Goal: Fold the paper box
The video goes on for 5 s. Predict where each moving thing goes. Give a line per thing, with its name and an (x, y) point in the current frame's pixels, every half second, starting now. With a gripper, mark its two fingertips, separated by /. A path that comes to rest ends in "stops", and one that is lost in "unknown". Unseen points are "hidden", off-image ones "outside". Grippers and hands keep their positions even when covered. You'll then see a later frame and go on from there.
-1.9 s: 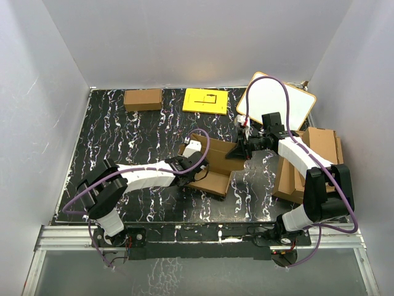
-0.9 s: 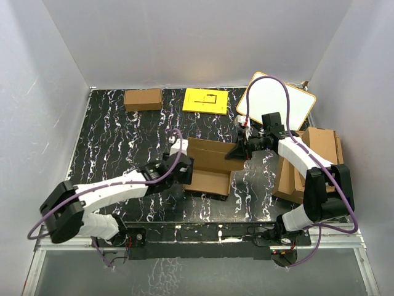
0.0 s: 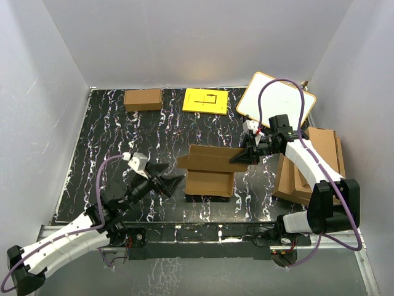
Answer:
robot's left gripper: (169, 164)/(184, 175) (171, 159)/(188, 169) (165, 156)/(181, 160) (168, 161)/(182, 163) (167, 161)/(181, 163) (165, 156)/(178, 155) (167, 154)/(176, 151) (168, 148)/(179, 147) (178, 152)/(184, 150) (181, 150)/(183, 149) (184, 147)/(186, 147)
robot's right gripper: (229, 160)/(229, 159) (229, 160)/(229, 159) (227, 155)/(227, 154) (224, 159)/(226, 151) (231, 152)/(236, 140) (237, 153)/(240, 139) (238, 156)/(241, 142) (237, 156)/(240, 145) stops

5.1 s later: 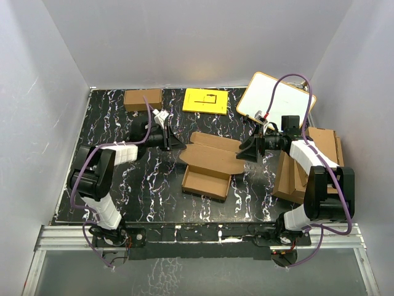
brown cardboard box with lid flaps: (211, 165) (210, 165) (206, 166) (204, 167) (204, 168) (204, 168) (204, 168) (204, 167) (206, 152) (204, 141) (206, 138)
robot's left gripper: (184, 146)/(186, 146) (183, 151)/(183, 151) (174, 156)/(175, 156) (174, 154)/(175, 154) (171, 154)/(177, 155) (170, 148)/(180, 153) (175, 156)/(178, 157) (177, 155)/(178, 155) (179, 148)/(180, 148) (179, 134)/(180, 134) (183, 130)/(184, 130)
robot's right gripper: (236, 155)/(239, 147) (237, 155)/(240, 146) (234, 156)/(237, 149) (231, 157)/(232, 154) (231, 156)/(231, 156) (231, 157)/(231, 157) (231, 157)/(231, 157) (231, 156)/(231, 156) (227, 139)/(227, 139) (222, 128)/(223, 128) (224, 128)/(225, 127)

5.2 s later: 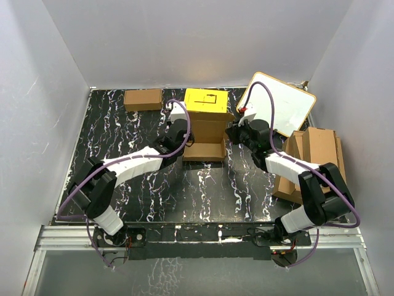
brown cardboard box with lid flaps: (206, 136) (209, 140) (209, 142) (209, 144) (210, 147) (211, 150) (211, 153) (212, 158) (210, 160) stops
robot's left gripper: (185, 126)/(186, 126) (186, 133)/(187, 133) (187, 135)/(188, 135) (187, 139)/(188, 139) (188, 143)/(189, 143) (189, 145)/(190, 145) (190, 148)/(192, 148) (188, 151)/(195, 152) (180, 158)/(195, 162) (183, 135)/(190, 134) (199, 151)/(204, 150)
robot's right gripper: (225, 130)/(226, 130) (226, 131)/(227, 130) (226, 133)/(227, 133) (226, 137)/(228, 136) (227, 141)/(229, 140) (229, 146)/(230, 145) (230, 150)/(232, 149) (230, 152)/(232, 152) stops

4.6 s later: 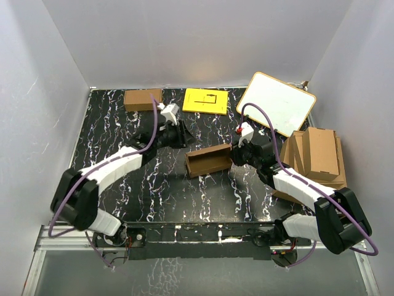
brown cardboard box with lid flaps: (209, 160) (210, 161) (211, 162) (212, 163) (212, 164) (213, 165) (214, 167) stops
robot's left gripper: (191, 140)/(197, 140) (199, 152)/(204, 151) (198, 155)/(203, 154) (200, 156)/(205, 156) (200, 157)/(205, 157) (199, 158)/(204, 158) (201, 164)/(205, 164) (200, 166)/(204, 166) (195, 162)/(200, 162) (175, 171)/(188, 169) (179, 176)/(191, 170)
robot's right gripper: (228, 154)/(230, 152) (230, 154)/(236, 150) (241, 161)/(248, 152) (233, 149)/(234, 141) (218, 162)/(219, 160) (218, 164)/(218, 161) (216, 164)/(217, 162) (217, 167)/(218, 165) (223, 163)/(224, 161) (226, 151)/(230, 144) (226, 154)/(229, 152)

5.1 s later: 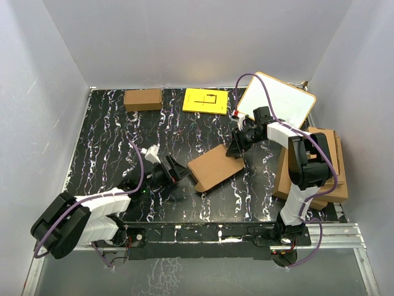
brown cardboard box with lid flaps: (215, 168) (212, 172) (212, 174) (213, 174) (214, 174) (214, 173) (214, 173) (210, 168) (205, 162) (201, 157) (198, 158)
robot's left gripper: (179, 176)/(191, 170) (179, 180)/(192, 172) (182, 178)/(193, 170) (181, 182)/(192, 172) (185, 183)/(195, 172) (189, 180)/(197, 169) (190, 178)/(196, 170) (188, 176)/(192, 169) (182, 165)/(186, 157) (177, 163)/(180, 153) (180, 165)/(182, 155)
robot's right gripper: (226, 154)/(228, 152) (224, 155)/(225, 155) (223, 154)/(224, 154) (223, 154)/(224, 154) (223, 154)/(224, 154) (223, 154)/(224, 154) (223, 154)/(226, 153) (227, 146)/(232, 141) (229, 164)/(227, 147) (218, 167)/(213, 143) (211, 177)/(205, 155)

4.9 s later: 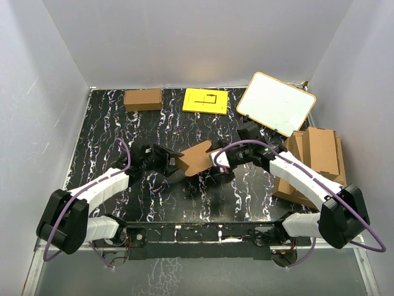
brown cardboard box with lid flaps: (198, 158) (200, 156) (201, 154) (201, 154) (202, 155) (205, 152) (204, 162) (206, 168) (206, 168) (200, 172) (196, 176)
robot's left gripper: (180, 166)/(182, 155) (181, 164)/(183, 153) (182, 162)/(183, 151) (182, 166)/(183, 147) (173, 160)/(175, 142) (164, 161)/(173, 159) (166, 166)/(174, 162) (167, 170)/(175, 160) (170, 172)/(180, 162) (170, 172)/(185, 165) (165, 162)/(180, 157)
robot's right gripper: (212, 176)/(206, 153) (205, 176)/(200, 154) (201, 166)/(200, 151) (201, 165)/(200, 153) (203, 160)/(204, 148) (207, 149)/(209, 140) (200, 156)/(202, 155) (215, 145)/(225, 139) (222, 161)/(224, 154) (212, 179)/(212, 177) (204, 188)/(203, 183)

